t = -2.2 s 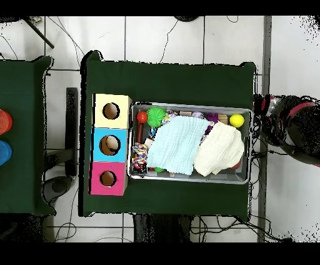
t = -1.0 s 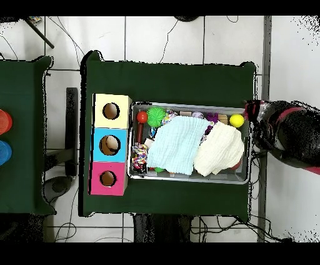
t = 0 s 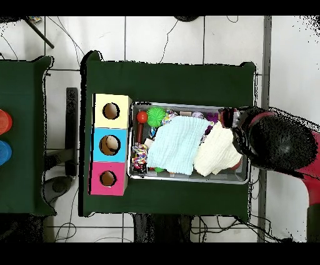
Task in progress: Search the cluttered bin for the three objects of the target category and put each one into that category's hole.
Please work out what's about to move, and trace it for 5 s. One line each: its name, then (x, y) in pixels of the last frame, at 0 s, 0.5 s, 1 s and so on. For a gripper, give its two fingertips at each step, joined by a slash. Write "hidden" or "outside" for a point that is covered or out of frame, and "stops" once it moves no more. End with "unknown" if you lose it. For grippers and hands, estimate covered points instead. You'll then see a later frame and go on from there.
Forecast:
gripper: (232, 109)/(245, 110) (221, 109)/(233, 109) (211, 112)/(223, 112) (207, 113)/(218, 113) (210, 112)/(221, 112) (212, 112)/(223, 112) (206, 112)/(217, 112) (201, 111)/(211, 111) (201, 110)/(211, 111) (206, 107)/(216, 108) (210, 106)/(220, 107)

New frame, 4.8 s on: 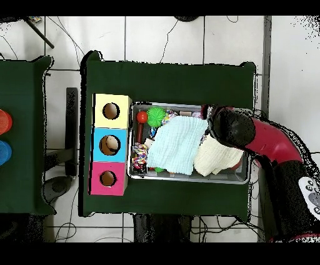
gripper: (209, 106)/(219, 107) (210, 106)/(220, 106) (213, 106)/(223, 107) (217, 109)/(227, 110) (216, 110)/(226, 111) (215, 110)/(225, 110) (212, 108)/(222, 108) (214, 105)/(224, 106) (222, 98)/(232, 99) (230, 95)/(241, 96) (229, 88)/(240, 89)

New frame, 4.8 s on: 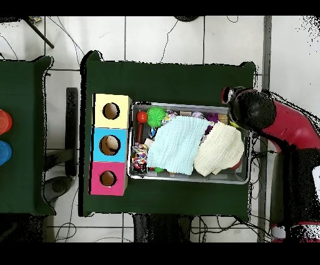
gripper: (231, 90)/(242, 91) (222, 85)/(233, 86) (223, 89)/(233, 90) (232, 90)/(242, 91) (237, 86)/(248, 87) (238, 85)/(249, 86) (237, 87)/(248, 88) (231, 94)/(241, 95) (224, 100)/(234, 100) (220, 101)/(231, 103) (228, 99)/(238, 105)

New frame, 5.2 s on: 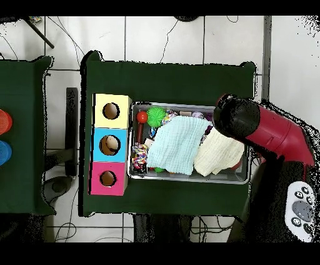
gripper: (235, 103)/(244, 109) (243, 113)/(252, 120) (238, 127)/(247, 134) (234, 128)/(243, 135) (231, 132)/(239, 139) (232, 134)/(241, 140) (235, 129)/(244, 135) (239, 126)/(247, 132) (238, 127)/(247, 133) (236, 128)/(244, 134) (230, 127)/(238, 133)

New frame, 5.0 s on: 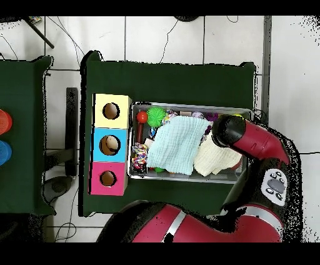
gripper: (231, 128)/(239, 134) (225, 126)/(233, 132) (227, 126)/(235, 132) (229, 126)/(237, 132) (229, 127)/(237, 133) (229, 127)/(237, 133) (231, 122)/(239, 128) (232, 116)/(240, 122) stops

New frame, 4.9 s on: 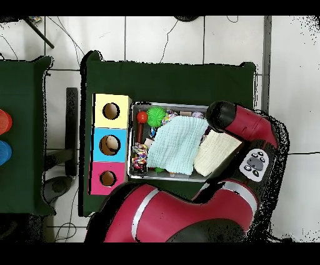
gripper: (232, 115)/(240, 121) (231, 114)/(239, 120) (230, 114)/(238, 120) (230, 114)/(238, 119) (230, 114)/(238, 119) (228, 113)/(236, 119) (222, 112)/(230, 117) (219, 111)/(227, 116) (219, 112)/(227, 118) (224, 113)/(232, 119) (234, 115)/(242, 121)

